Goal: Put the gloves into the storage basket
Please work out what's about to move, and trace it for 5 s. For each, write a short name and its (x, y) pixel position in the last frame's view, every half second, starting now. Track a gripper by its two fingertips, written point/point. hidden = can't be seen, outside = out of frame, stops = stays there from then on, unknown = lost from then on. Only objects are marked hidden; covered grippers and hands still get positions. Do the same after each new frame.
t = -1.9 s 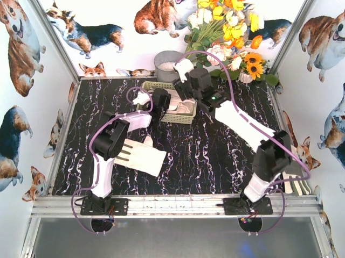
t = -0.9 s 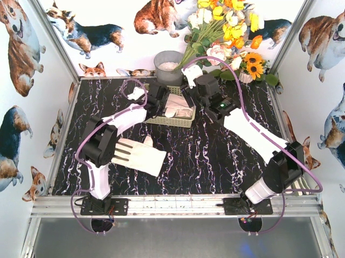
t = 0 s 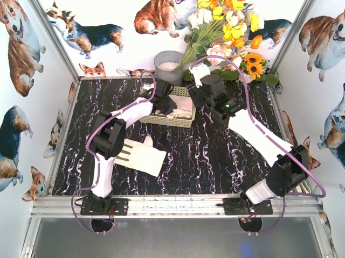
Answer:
white and grey work glove: (140, 156) (140, 156) (140, 156) (140, 156) (140, 156) (140, 156) (142, 156) (153, 158) (209, 142) (193, 162) (192, 162)
robot's left gripper: (174, 110)/(175, 108) (170, 109)/(173, 107) (168, 102)/(178, 98) (136, 126)/(149, 121) (146, 138)/(151, 136) (151, 139)/(155, 138) (151, 140)/(151, 140) (164, 139)/(164, 139) (206, 119)/(206, 119) (179, 154)/(179, 154) (170, 155)/(173, 154)
robot's right gripper: (196, 95)/(208, 88) (197, 96)/(209, 89) (200, 96)/(214, 90) (215, 98)/(233, 96) (213, 103)/(230, 103) (213, 105)/(230, 106) (212, 107)/(228, 108) (209, 118)/(226, 118) (226, 119)/(243, 124) (224, 129)/(239, 133) (211, 150)/(219, 153)

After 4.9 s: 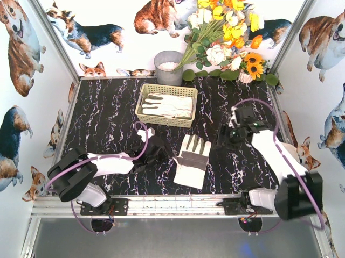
white and grey work glove: (192, 162) (192, 161) (190, 159) (189, 155) stops
white and grey work glove: (294, 171) (294, 171) (294, 171) (294, 171) (294, 171) (294, 171) (294, 171) (294, 171) (294, 171) (289, 167) (252, 146)
robot's left gripper: (170, 156)/(173, 154) (171, 154)/(177, 151) (173, 156)/(173, 156) (170, 155)/(170, 155) (166, 153)/(172, 150) (141, 134)/(159, 129) (117, 132)/(135, 123) (111, 139)/(128, 130) (110, 143)/(126, 133) (108, 142)/(123, 132) (128, 122)/(145, 120)
robot's right gripper: (212, 148)/(221, 151) (205, 155)/(213, 158) (204, 159)/(209, 161) (201, 150)/(202, 150) (200, 144)/(202, 145) (229, 138)/(243, 142) (269, 149)/(285, 157) (270, 156)/(282, 161) (275, 160)/(281, 161) (273, 156)/(273, 156) (243, 128)/(243, 128)

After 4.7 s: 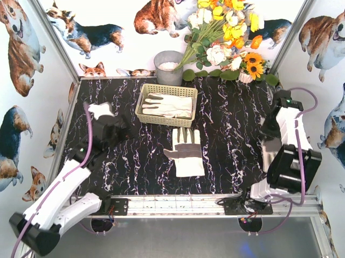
white and grey work glove: (273, 152) (235, 141) (200, 134) (190, 151) (191, 161) (194, 166) (195, 166) (193, 162) (190, 128) (187, 96) (197, 90)
robot's left gripper: (118, 133)/(135, 127) (136, 113)/(153, 114) (165, 112)/(180, 125) (175, 129)/(181, 152) (183, 140)/(182, 163) (188, 156)/(187, 167) (191, 162)/(191, 162) (186, 155)/(186, 155) (184, 126)/(184, 126) (180, 100)/(180, 100) (192, 95)/(192, 95)
robot's right gripper: (263, 140)/(263, 140) (226, 120)/(226, 120) (202, 128)/(202, 128) (192, 145)/(192, 145) (190, 154)/(191, 154) (192, 156)/(192, 156) (195, 158)/(195, 158) (196, 131)/(207, 130) (204, 107)/(216, 108) (198, 101)/(205, 108) (196, 93)/(196, 97)

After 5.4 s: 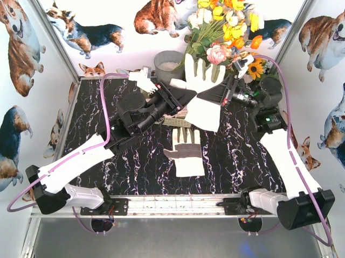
white and grey work glove: (203, 94) (202, 103) (201, 110) (195, 138) (192, 148) (190, 152) (188, 152) stops
robot's left gripper: (193, 92)/(195, 91) (185, 88)/(187, 86) (189, 96)/(190, 96) (185, 134)/(185, 134) (184, 142)/(184, 142) (183, 146)/(183, 146) (180, 147)/(180, 147) (179, 147)/(179, 147) (179, 148)/(179, 148) (180, 147)/(180, 147) (174, 144)/(178, 144)
robot's right gripper: (197, 95)/(197, 95) (199, 104)/(199, 104) (199, 108)/(199, 108) (194, 142)/(194, 142) (191, 150)/(191, 150) (191, 153)/(191, 153) (188, 154)/(188, 154) (187, 154)/(187, 154) (187, 155)/(187, 155) (192, 152)/(196, 153) (197, 155)/(197, 155)

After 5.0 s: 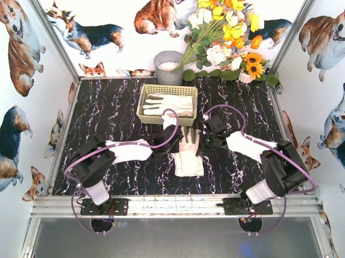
white and grey work glove: (187, 153) (188, 154) (188, 154) (188, 154) (187, 155) (186, 156) (185, 156) (185, 156) (185, 157) (187, 138) (183, 117)
white and grey work glove: (187, 152) (188, 153) (188, 153) (189, 153) (188, 154) (186, 155) (186, 155) (185, 155) (186, 156) (188, 135) (183, 114)
robot's left gripper: (175, 145)/(178, 145) (167, 149)/(173, 149) (163, 155)/(171, 154) (170, 152)/(175, 151) (174, 155)/(176, 154) (173, 157)/(173, 157) (172, 157)/(172, 157) (171, 157)/(171, 157) (172, 158)/(172, 158) (174, 143)/(174, 143) (176, 125)/(176, 125)
robot's right gripper: (197, 155)/(197, 155) (198, 156)/(198, 156) (198, 157)/(198, 157) (198, 157)/(198, 157) (198, 157)/(198, 157) (196, 150)/(204, 151) (195, 156)/(203, 158) (192, 157)/(196, 158) (195, 158)/(195, 158) (201, 140)/(201, 140) (195, 111)/(195, 111)

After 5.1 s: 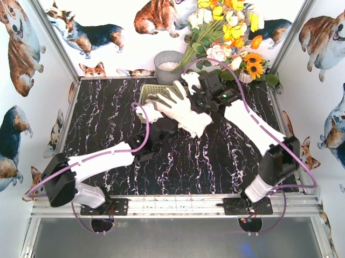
white and grey work glove: (181, 112) (174, 107) (171, 105) (170, 104) (172, 101) (173, 97) (172, 96) (173, 93) (176, 91) (178, 98) (178, 105)
white and grey work glove: (182, 109) (175, 104) (172, 102) (171, 102) (172, 98) (173, 93) (172, 92) (174, 89) (177, 87) (178, 95) (178, 103)
robot's left gripper: (177, 122)/(177, 122) (176, 117)/(176, 117) (173, 110)/(173, 110) (175, 109)/(175, 109) (176, 110)/(176, 110) (178, 115)/(182, 111) (150, 113)/(157, 108) (146, 115)/(154, 111) (137, 108)/(145, 106) (130, 110)/(139, 107) (128, 114)/(137, 111)
robot's right gripper: (193, 107)/(193, 107) (182, 99)/(182, 99) (176, 93)/(176, 93) (175, 92)/(175, 92) (177, 94)/(177, 94) (179, 82)/(179, 82) (178, 86)/(178, 85) (180, 83)/(180, 83) (187, 82)/(187, 82) (187, 92)/(187, 91) (187, 98)/(187, 97)

